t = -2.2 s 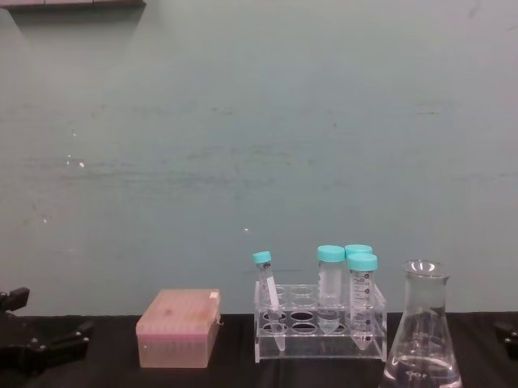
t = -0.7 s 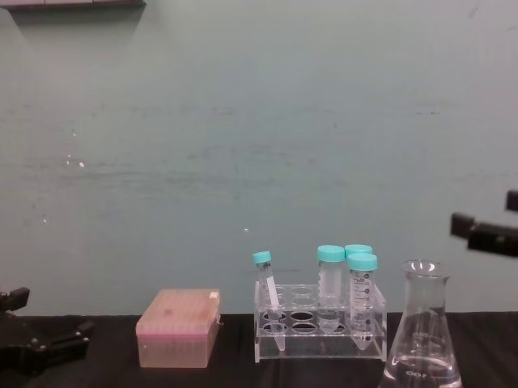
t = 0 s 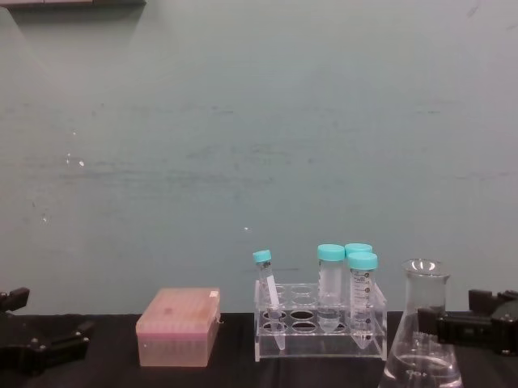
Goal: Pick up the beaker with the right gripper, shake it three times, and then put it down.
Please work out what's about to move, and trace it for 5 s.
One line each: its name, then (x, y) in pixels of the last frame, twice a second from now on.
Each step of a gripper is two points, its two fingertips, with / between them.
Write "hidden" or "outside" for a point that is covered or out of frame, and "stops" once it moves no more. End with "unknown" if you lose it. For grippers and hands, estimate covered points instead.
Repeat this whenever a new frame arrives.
clear conical glass flask: (423, 336) (423, 336) (423, 336) (423, 336) (423, 336) (420, 336) (419, 336) (419, 336) (416, 323) (405, 309) (399, 298)
robot's right gripper: (421, 336)/(469, 315) (404, 333)/(454, 315) (380, 316)/(431, 300) (378, 315)/(429, 300) (381, 313)/(425, 300) (392, 310)/(415, 303) (392, 310)/(415, 303) (392, 310)/(415, 303) (390, 298)/(414, 292) (387, 258)/(410, 256) (417, 236)/(431, 262)

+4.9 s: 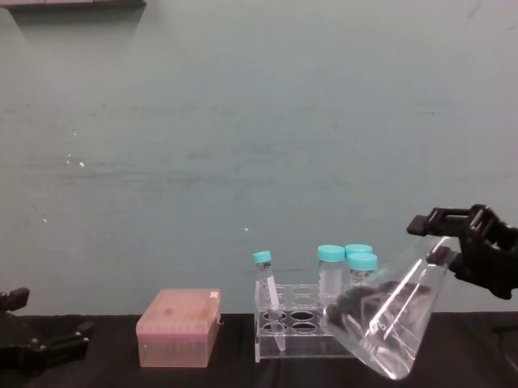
clear conical glass flask: (393, 302) (427, 282) (461, 261) (485, 250) (466, 279) (451, 299) (442, 307) (433, 308) (424, 300) (415, 293) (409, 291)
robot's right gripper: (410, 239)/(426, 263) (423, 239)/(437, 265) (427, 226)/(450, 208) (447, 238)/(462, 208) (437, 239)/(456, 213) (410, 261)/(432, 252) (402, 268)/(425, 260) (403, 268)/(425, 260) (403, 268)/(425, 260) (408, 236)/(429, 242) (428, 230)/(442, 254)

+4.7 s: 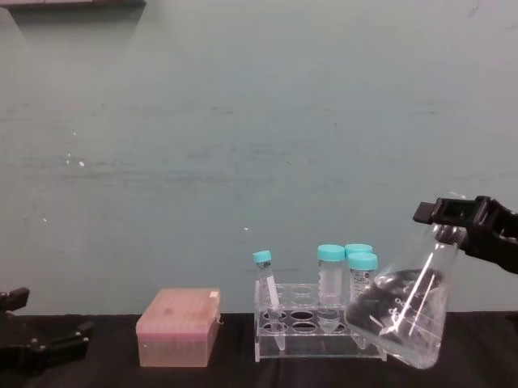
clear conical glass flask: (410, 289) (409, 293) (455, 258) (479, 236) (474, 252) (443, 287) (443, 306) (442, 306) (433, 303) (412, 286) (423, 284)
robot's right gripper: (417, 227)/(435, 243) (432, 233)/(446, 257) (417, 225)/(439, 210) (437, 238)/(449, 207) (430, 244)/(443, 213) (409, 245)/(431, 234) (407, 264)/(430, 254) (407, 264)/(429, 255) (407, 264)/(429, 254) (425, 216)/(440, 238) (431, 230)/(448, 251)

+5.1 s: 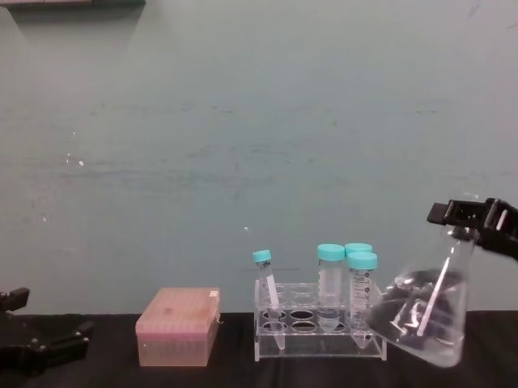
clear conical glass flask: (427, 285) (479, 235) (480, 226) (453, 279) (448, 288) (442, 298) (440, 306) (442, 314) (433, 324) (424, 331) (421, 333)
robot's right gripper: (431, 228)/(451, 243) (436, 229)/(450, 200) (437, 234)/(446, 201) (413, 244)/(431, 225) (404, 260)/(424, 250) (404, 260)/(424, 250) (404, 260)/(424, 249) (405, 272)/(425, 261) (400, 285)/(420, 274) (390, 301)/(410, 290) (390, 302)/(410, 292)

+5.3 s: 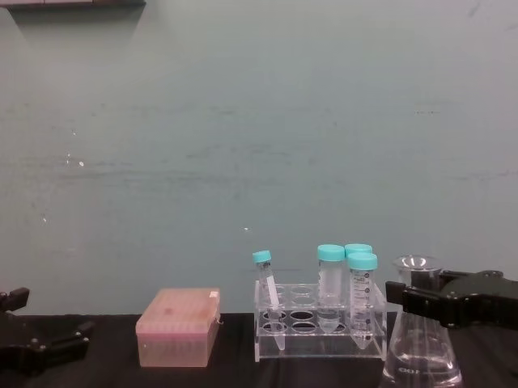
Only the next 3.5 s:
robot's right gripper: (389, 304)/(409, 294) (387, 306)/(407, 295) (386, 306)/(406, 296) (385, 308)/(408, 296) (375, 313)/(418, 291) (376, 309)/(421, 287) (390, 260)/(437, 243) (453, 249)/(512, 230)

